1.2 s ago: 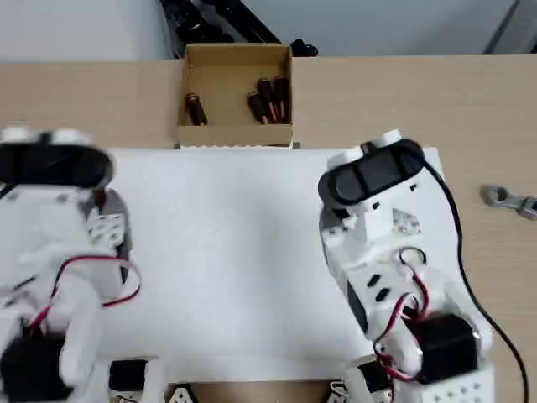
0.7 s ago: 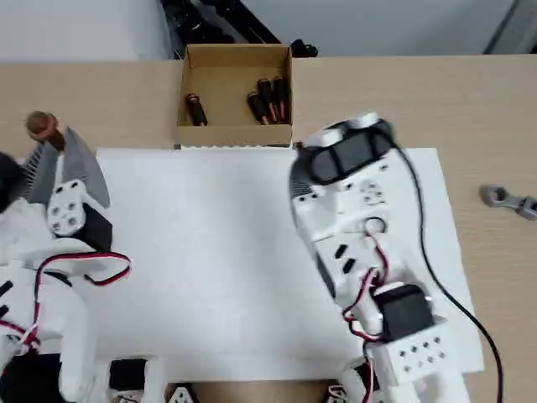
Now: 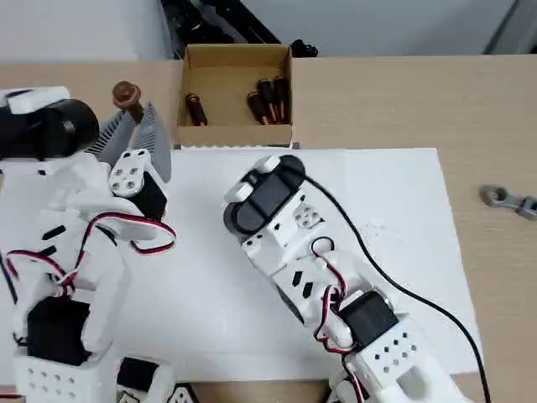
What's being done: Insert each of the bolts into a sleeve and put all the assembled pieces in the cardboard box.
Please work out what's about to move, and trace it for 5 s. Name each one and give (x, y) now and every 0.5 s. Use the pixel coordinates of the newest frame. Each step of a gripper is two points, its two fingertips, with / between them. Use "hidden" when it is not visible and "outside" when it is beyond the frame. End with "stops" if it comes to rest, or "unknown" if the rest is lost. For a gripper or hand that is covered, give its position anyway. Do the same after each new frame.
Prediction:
copper-colored bolt: (131, 102) (165, 130) (170, 134) (198, 137) (229, 148) (232, 151) (231, 151) (227, 155) (242, 165) (240, 164) (239, 162)
black sleeve: hidden hidden (253, 200) (271, 200) (266, 204) (264, 207) (260, 210) stops
left gripper: (124, 110)/(149, 102) (159, 136)/(185, 128) (161, 139)/(189, 132) (188, 141)/(217, 135) (217, 151)/(247, 147) (221, 153)/(250, 149) (218, 153)/(248, 148) (213, 157)/(244, 154) (228, 165)/(259, 164) (227, 164)/(257, 163) (225, 163)/(255, 161)
right gripper: (237, 204)/(254, 192) (229, 212)/(247, 199) (240, 204)/(262, 188) (257, 204)/(280, 188) (253, 207)/(275, 192) (251, 210)/(272, 194) (247, 214)/(267, 197) stops

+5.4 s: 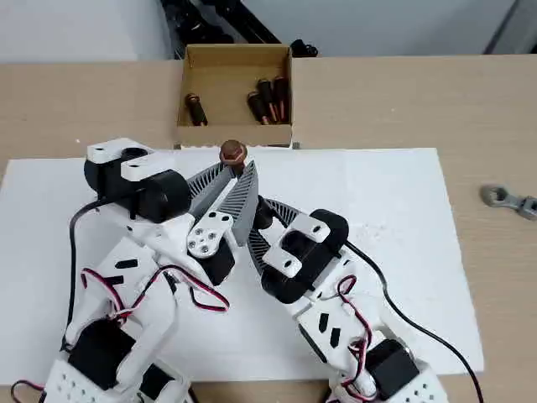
copper-colored bolt: (237, 161) (242, 177) (253, 202) (266, 205) (278, 174) hidden hidden hidden (237, 118) hidden hidden
black sleeve: (261, 212) (261, 212) (259, 211) (264, 214) hidden hidden hidden hidden (240, 119) hidden hidden
left gripper: (224, 162)/(253, 160) (228, 167)/(258, 167) (232, 179)/(281, 187) (207, 183)/(245, 194) (114, 184)/(132, 180) (116, 195)/(131, 192) (116, 198)/(130, 195) (113, 201)/(126, 198) (104, 202)/(117, 200) stops
right gripper: (248, 215)/(266, 199) (248, 215)/(266, 199) (248, 215)/(267, 199) (255, 209)/(275, 193) (268, 174)/(286, 163) (258, 112)/(274, 103) (250, 104)/(265, 98) (247, 110)/(264, 103) (250, 104)/(276, 96) (273, 95)/(301, 87) (311, 87)/(340, 81)

